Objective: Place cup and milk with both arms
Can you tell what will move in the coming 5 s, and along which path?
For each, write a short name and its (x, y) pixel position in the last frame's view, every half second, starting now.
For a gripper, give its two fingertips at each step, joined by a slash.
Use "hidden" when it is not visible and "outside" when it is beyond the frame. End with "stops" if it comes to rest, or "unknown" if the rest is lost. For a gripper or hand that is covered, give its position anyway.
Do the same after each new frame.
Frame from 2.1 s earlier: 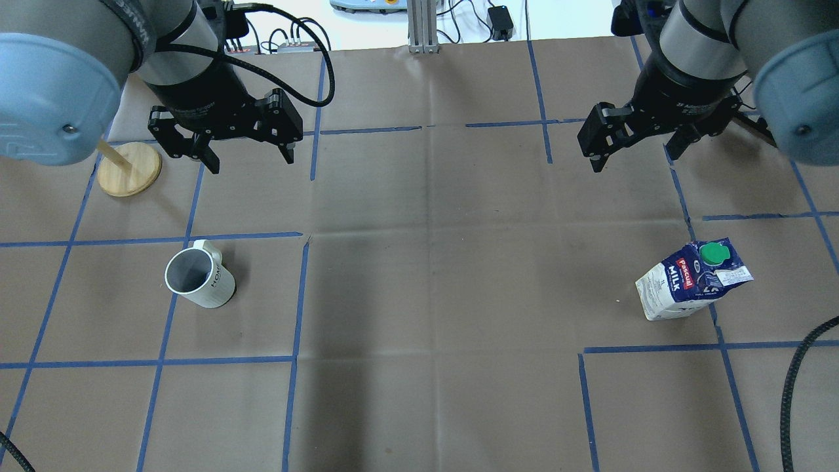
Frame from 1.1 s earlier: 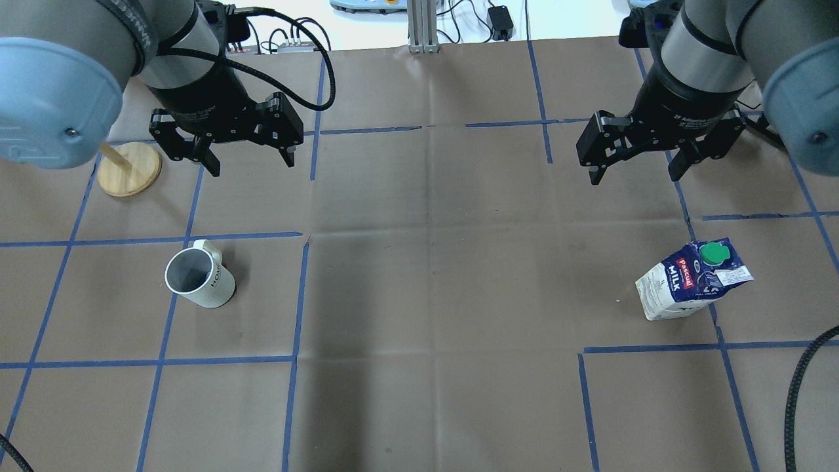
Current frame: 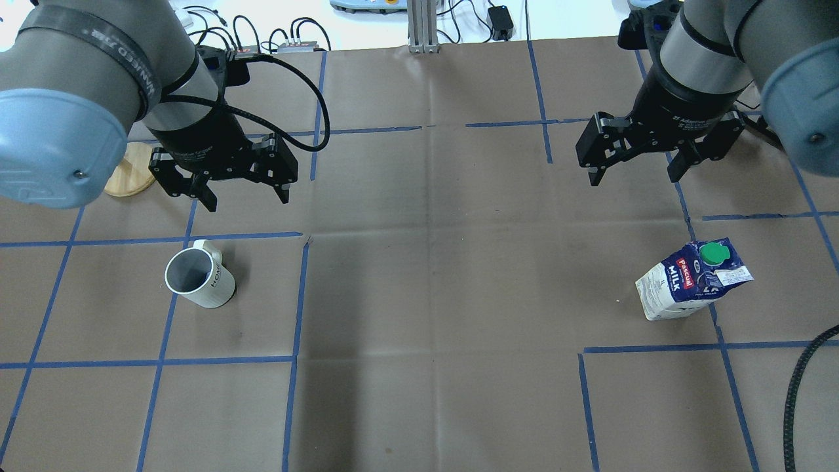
white mug: (201, 275) (201, 275) (201, 275) (201, 275) (201, 275) (201, 275) (198, 272) (191, 259) (240, 228) (298, 195) (349, 172)
robot's left gripper: (217, 205)/(282, 197) (168, 238)/(227, 230) (144, 265)/(198, 258) (137, 265)/(188, 258) (141, 262)/(189, 261) (149, 272)/(195, 271) (165, 273)/(188, 271) (171, 266)/(173, 266) (203, 224)/(205, 224) (296, 186)/(298, 186) (357, 158)/(359, 158)

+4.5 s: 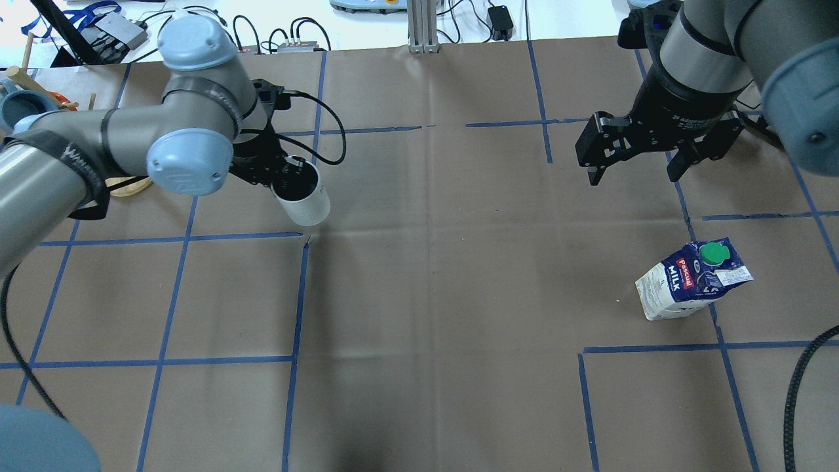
white mug: (302, 193) (352, 170) (399, 150) (401, 153) stops
robot's left gripper: (301, 184)/(303, 184) (359, 157)/(361, 158) (377, 147)/(379, 147) (381, 151)/(383, 151) (381, 153)/(385, 153) (372, 146)/(395, 149) (348, 130)/(395, 136) (308, 128)/(364, 135) (257, 142)/(322, 147) (195, 203)/(266, 203) (168, 222)/(241, 220)
robot's right gripper: (596, 178)/(669, 175) (596, 178)/(669, 175) (596, 178)/(669, 175) (596, 178)/(669, 175) (596, 178)/(669, 175) (598, 177)/(671, 174) (652, 168)/(726, 165) (718, 186)/(789, 178) (717, 234)/(782, 223) (706, 253)/(766, 243) (698, 260)/(758, 252)

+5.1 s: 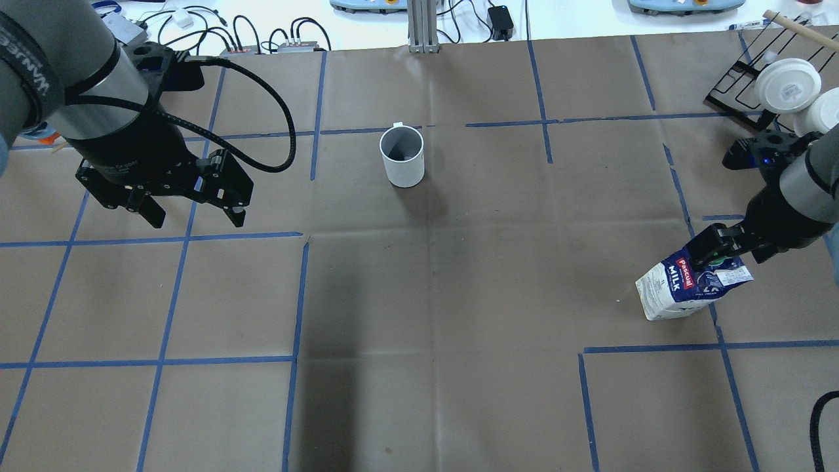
blue and white milk carton: (691, 281) (691, 281) (691, 279) (697, 259) (701, 213) (673, 175) (584, 154) (509, 133) (463, 124) (443, 137) (443, 147)
robot's left gripper: (166, 222)/(239, 220) (160, 217)/(235, 214) (160, 214)/(234, 210) (162, 218)/(236, 214) (163, 204)/(237, 199) (165, 212)/(239, 208) stops
robot's right gripper: (696, 263)/(755, 255) (681, 270)/(738, 265) (684, 266)/(729, 262) (702, 249)/(725, 247) (733, 198)/(756, 196) (677, 139)/(700, 136) (568, 124)/(591, 123) (505, 101)/(526, 102) (447, 102)/(465, 103) (440, 127)/(457, 128) (435, 116)/(472, 118)

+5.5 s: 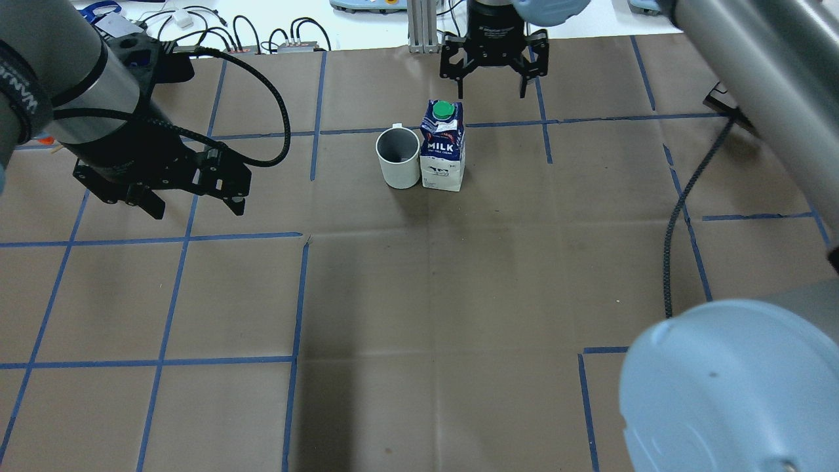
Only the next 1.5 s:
robot's right gripper: (471, 93)/(528, 92) (563, 113)/(631, 110) (596, 148)/(669, 147) (597, 151)/(670, 150)

